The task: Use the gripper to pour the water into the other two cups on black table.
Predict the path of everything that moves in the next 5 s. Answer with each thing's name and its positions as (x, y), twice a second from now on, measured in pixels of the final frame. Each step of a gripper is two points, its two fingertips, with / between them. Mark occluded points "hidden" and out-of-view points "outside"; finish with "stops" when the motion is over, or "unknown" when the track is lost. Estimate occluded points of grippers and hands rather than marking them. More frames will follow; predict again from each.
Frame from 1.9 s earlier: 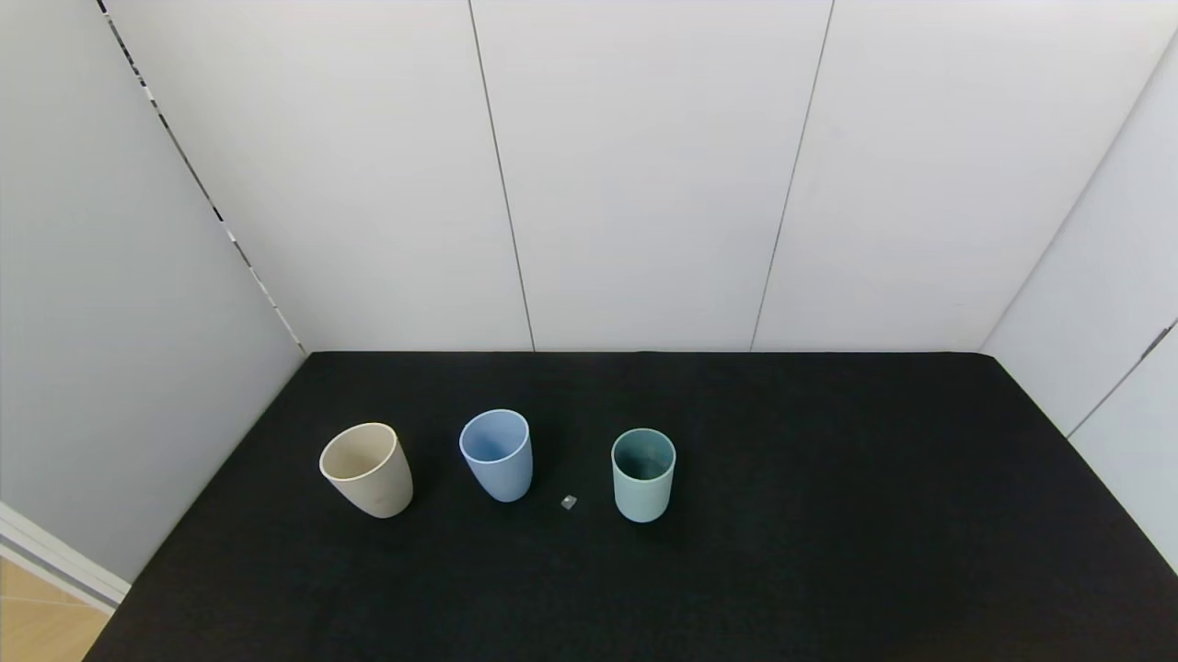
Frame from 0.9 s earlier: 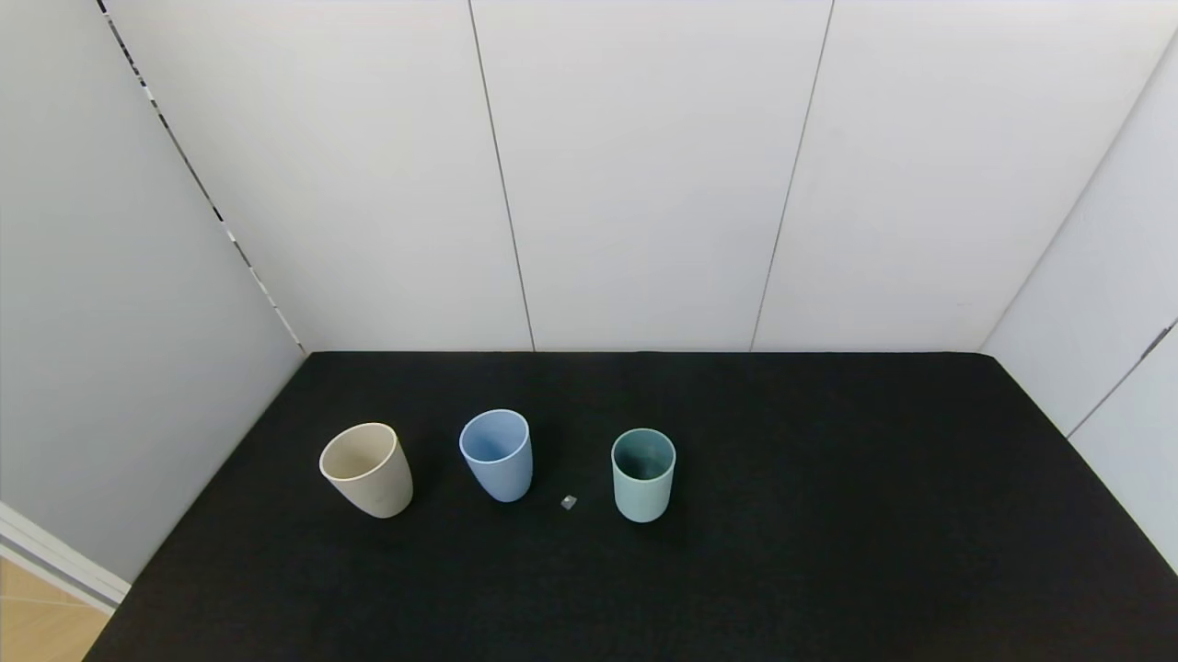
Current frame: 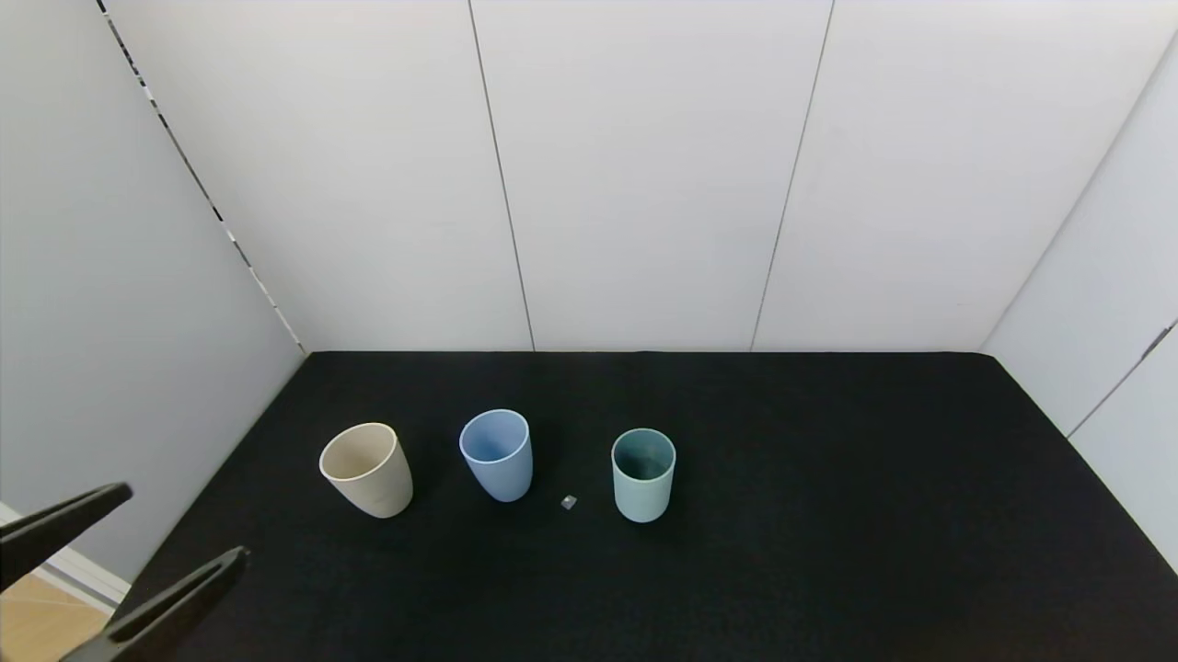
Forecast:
robot's left gripper: (85, 516)/(202, 573) (339, 441)/(429, 493) (477, 425)/(563, 470) (547, 438)/(626, 478) (570, 469)/(643, 510) (581, 473)/(651, 513) (598, 465)/(666, 501) (604, 455)/(671, 489) (609, 449)/(676, 483) (620, 454)/(665, 477) (617, 446)/(663, 469)

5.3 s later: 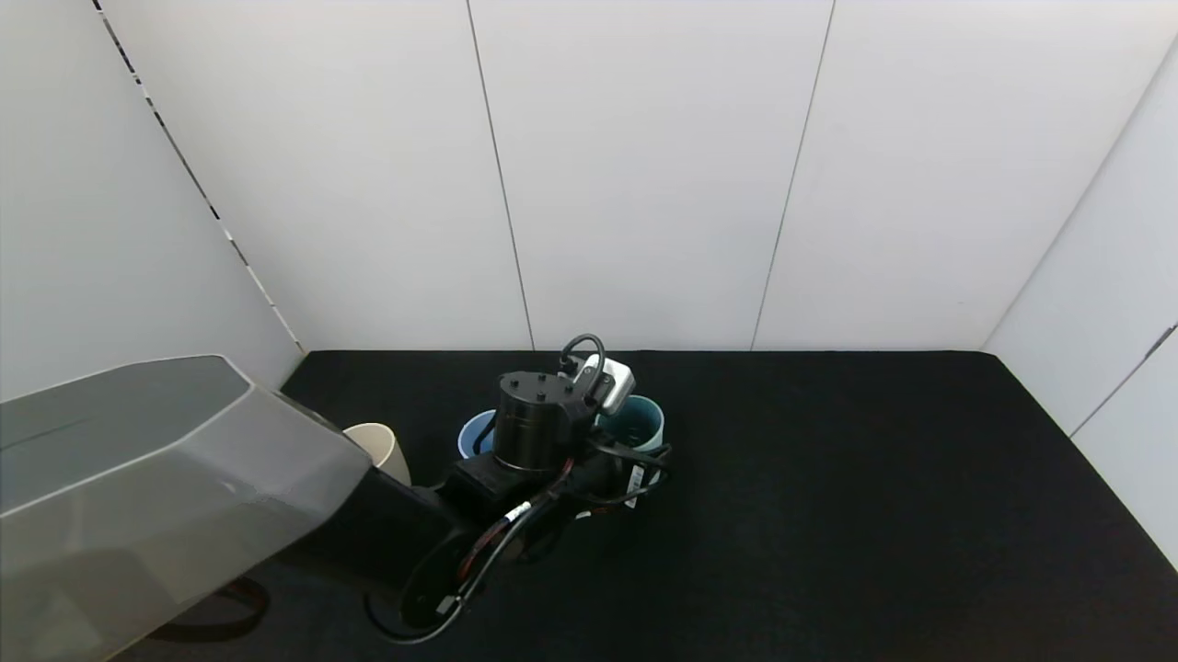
teal cup: (631, 443) (528, 403) (424, 362) (293, 356) (216, 394) (216, 430) (230, 441) (247, 443) (262, 439) (269, 431) (269, 421)
robot's left gripper: (609, 426)/(657, 449) (550, 375)/(602, 398) (422, 331)/(479, 351) (269, 330)/(333, 348) (182, 382)/(248, 405) (202, 410)/(260, 441) (209, 417)/(262, 453) (232, 420)/(280, 460) (247, 410)/(289, 453) (257, 402)/(295, 449) (256, 390)/(287, 442)

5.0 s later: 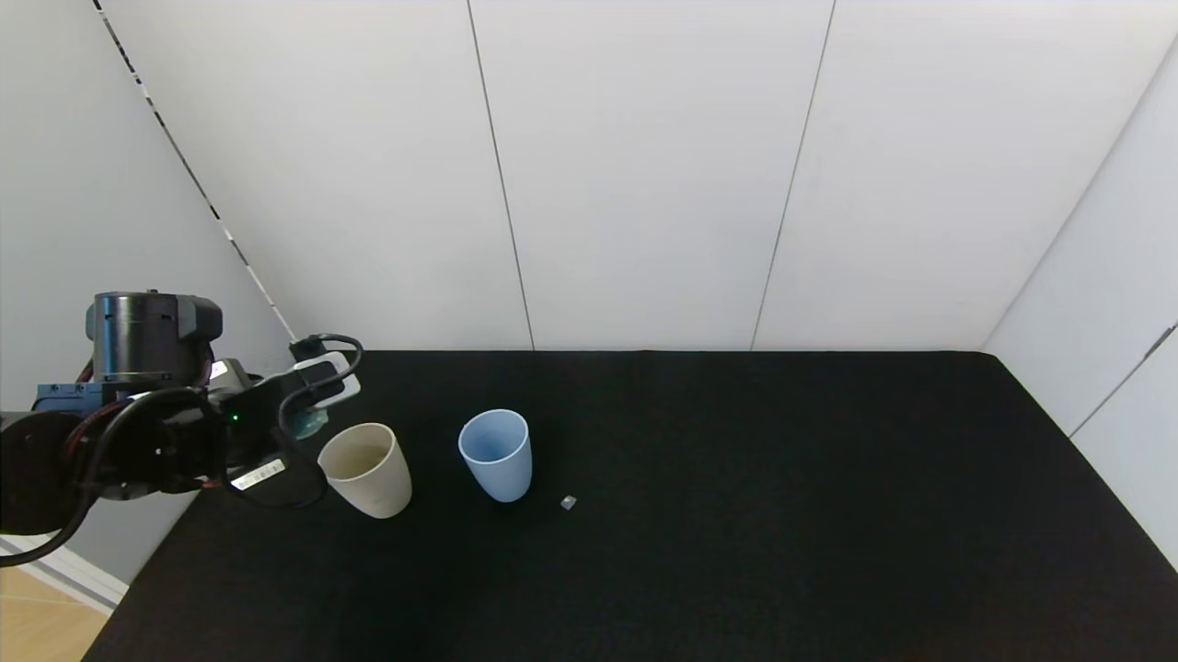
teal cup: (269, 421) (265, 416) (263, 414) (262, 412) (271, 410) (280, 405) (312, 396) (364, 390) (408, 399) (426, 405) (423, 406)
robot's left gripper: (256, 390)/(287, 442) (254, 386)/(282, 439) (249, 378)/(274, 433) (251, 378)/(279, 433) (265, 388)/(303, 435) (264, 378)/(309, 422) (275, 360)/(323, 404) (351, 351)/(393, 399) (404, 365)/(440, 414) (409, 377)/(442, 427) (408, 380)/(435, 432)

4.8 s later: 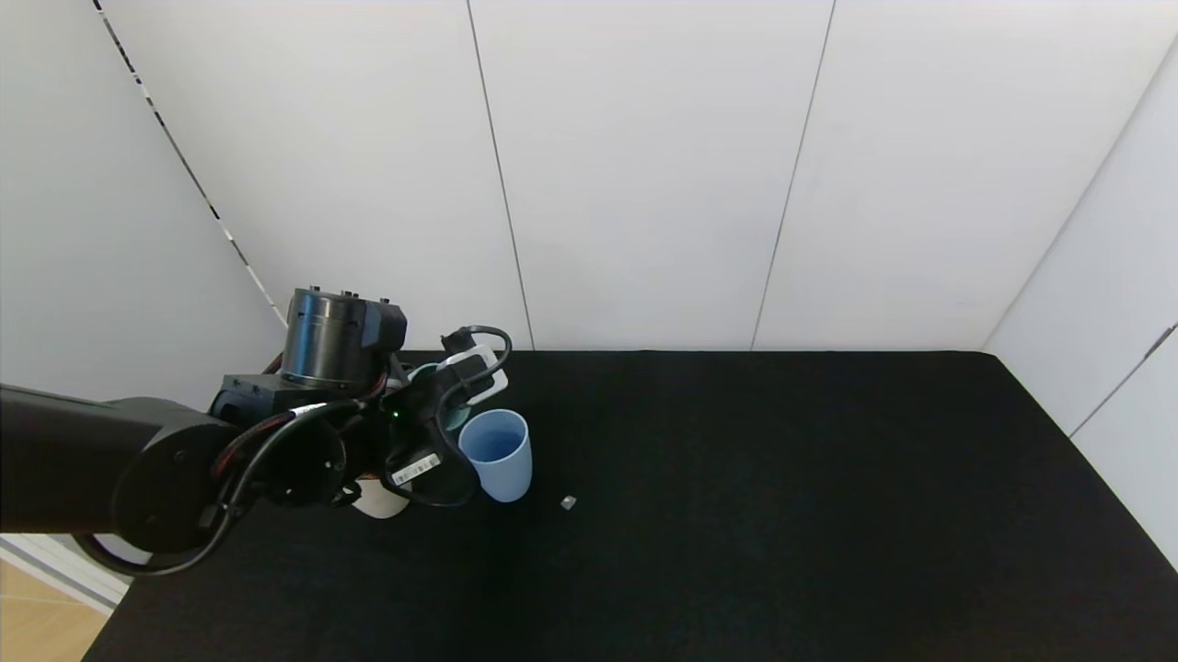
teal cup: (423, 406) (423, 405) (424, 401) (425, 396) (427, 392) (429, 387) (433, 374) (438, 348) (453, 325) (468, 327) (469, 338)
robot's left gripper: (406, 378)/(435, 429) (411, 378)/(435, 431) (410, 370)/(429, 425) (408, 366)/(424, 421) (411, 358)/(426, 414) (411, 355)/(426, 411) (410, 354)/(430, 409) (398, 330)/(435, 377) (409, 314)/(456, 344) (449, 307)/(496, 321) (444, 322)/(489, 328)

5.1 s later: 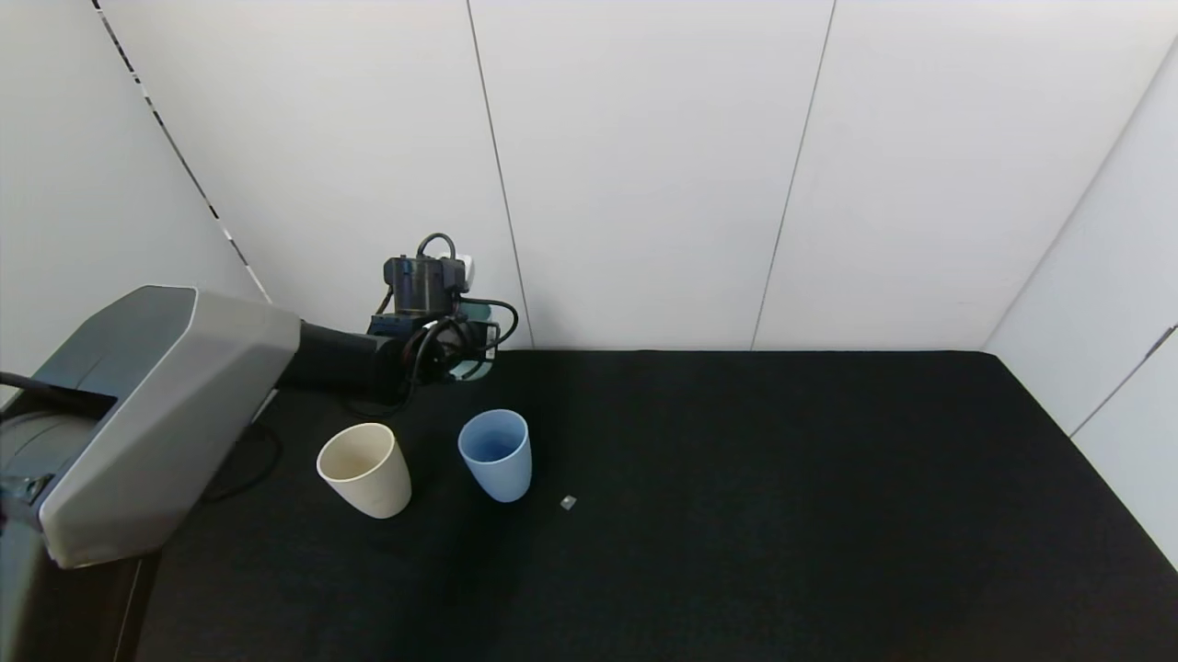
teal cup: (468, 340) (471, 354) (469, 360) stops
robot's left gripper: (444, 325)/(489, 330) (446, 339)/(489, 341) (448, 347)/(490, 349) (450, 351)/(491, 353) (449, 354)/(493, 355) (441, 348)/(497, 350) (426, 324)/(491, 326) (400, 308)/(477, 312) (314, 322)/(414, 327) (189, 390)/(319, 392) (88, 489)/(236, 489)

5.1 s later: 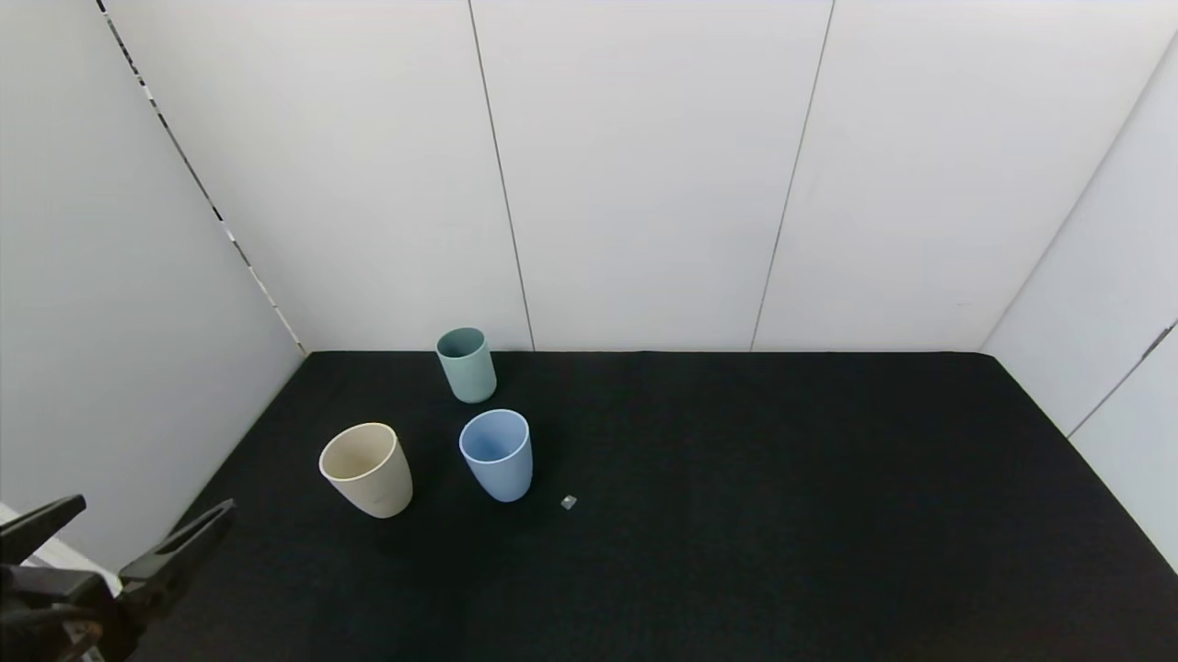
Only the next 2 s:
robot's left gripper: (79, 502)/(227, 502) (7, 628)/(152, 636) outside outside outside

